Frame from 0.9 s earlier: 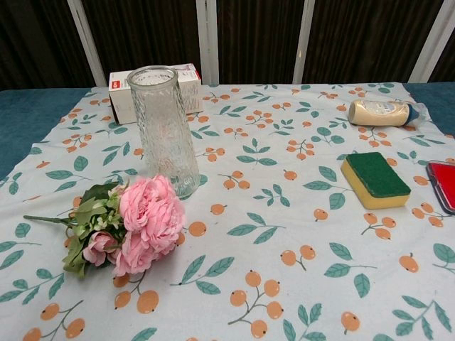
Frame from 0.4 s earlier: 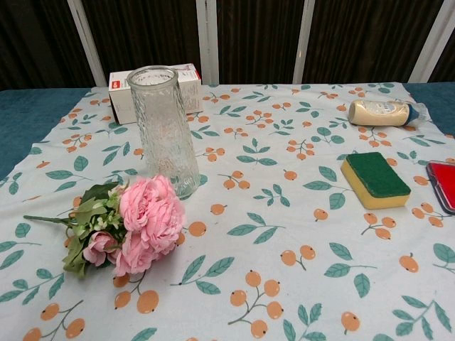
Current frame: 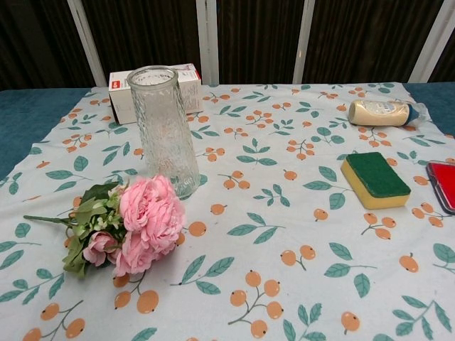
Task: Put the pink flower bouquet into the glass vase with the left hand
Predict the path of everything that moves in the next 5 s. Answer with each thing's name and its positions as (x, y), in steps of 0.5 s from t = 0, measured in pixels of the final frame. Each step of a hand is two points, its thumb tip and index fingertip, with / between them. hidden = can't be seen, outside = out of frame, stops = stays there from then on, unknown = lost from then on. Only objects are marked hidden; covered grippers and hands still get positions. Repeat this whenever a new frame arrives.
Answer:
pink flower bouquet: (121, 224) (121, 224) (121, 224) (127, 229) (125, 226) (114, 225) (113, 194) (113, 108) (95, 3) (112, 0) (158, 0)
left robot hand: outside (28, 234)/(75, 142) (88, 259)/(135, 172) (119, 269)/(167, 183) (127, 261)/(165, 189) (116, 248)/(151, 187) (115, 214)/(147, 153) (112, 166)/(148, 96) outside outside outside

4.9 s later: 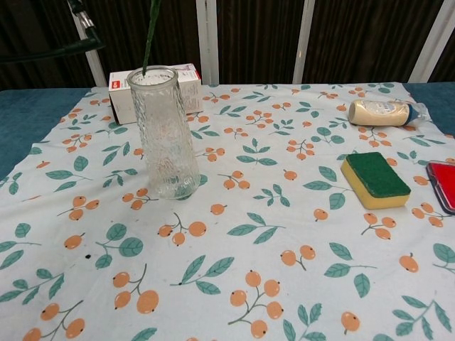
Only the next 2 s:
pink flower bouquet: (155, 0) (172, 2) (176, 8) (167, 24) (167, 37)

